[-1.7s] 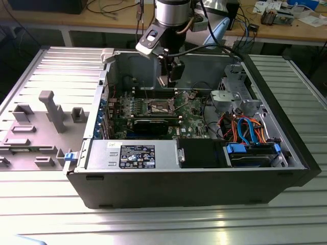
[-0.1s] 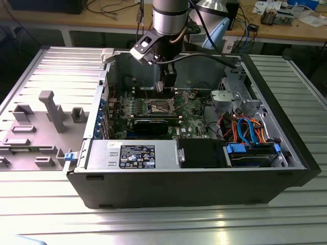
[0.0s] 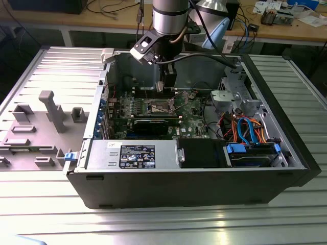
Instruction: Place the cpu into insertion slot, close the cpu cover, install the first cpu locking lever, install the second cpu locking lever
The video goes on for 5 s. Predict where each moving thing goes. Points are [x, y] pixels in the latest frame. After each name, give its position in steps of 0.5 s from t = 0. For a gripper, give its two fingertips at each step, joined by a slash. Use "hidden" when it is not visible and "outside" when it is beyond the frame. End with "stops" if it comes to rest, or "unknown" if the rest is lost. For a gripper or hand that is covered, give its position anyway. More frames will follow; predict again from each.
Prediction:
silver CPU chip: [163, 86] [163, 86] [163, 87] [162, 88] [162, 89] [162, 89] [162, 89] [162, 90] [162, 91] stops
gripper: [166, 92]/[163, 83] [166, 92]/[163, 83] [165, 93]/[163, 83] [165, 95]/[163, 85] [164, 95]/[163, 85] [164, 94]/[163, 84] [164, 94]/[163, 84] [164, 95]/[163, 85] [164, 97]/[163, 87] stops

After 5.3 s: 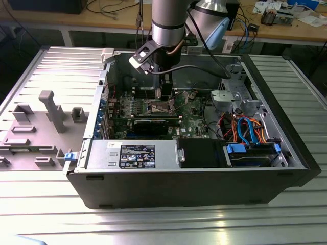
silver CPU chip: [161, 93] [161, 95] [161, 96] [161, 98] [160, 100] [160, 102] [159, 103] stops
gripper: [164, 100]/[163, 90] [163, 102]/[162, 92] [163, 102]/[162, 92] [162, 104]/[161, 94] [161, 106]/[160, 97] [160, 108]/[159, 99] [160, 109]/[159, 100] stops

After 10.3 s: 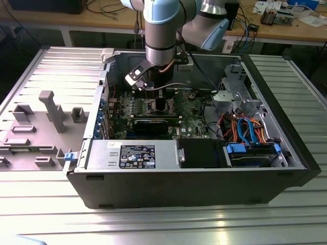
gripper: [159, 113]/[159, 102] [159, 113]/[159, 102] [159, 112]/[159, 102] [159, 112]/[159, 101] [160, 110]/[159, 100] [160, 108]/[159, 99] [160, 104]/[160, 102] stops

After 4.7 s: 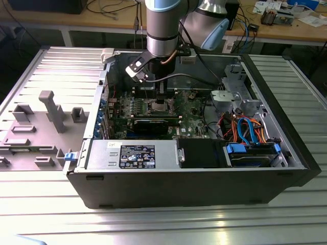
gripper: [160, 103]/[160, 103] [160, 103]/[160, 103] [160, 102]/[160, 102] [160, 101]/[160, 100] [160, 101]/[160, 100] [160, 101]/[160, 100] [160, 100]/[160, 100] [160, 98]/[160, 98] [160, 98]/[160, 98] [160, 97]/[160, 97] [160, 95]/[160, 95]

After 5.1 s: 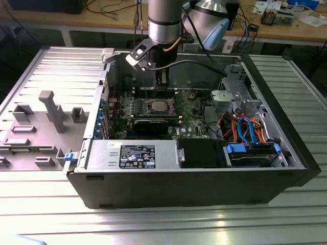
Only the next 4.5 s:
gripper: [160, 95]/[160, 95] [160, 94]/[160, 93] [161, 92]/[161, 92] [161, 92]/[161, 91] [161, 92]/[161, 91] [162, 92]/[162, 91] [162, 92]/[162, 91] [162, 92]/[162, 91] [162, 91]/[162, 91] [163, 89]/[163, 89]

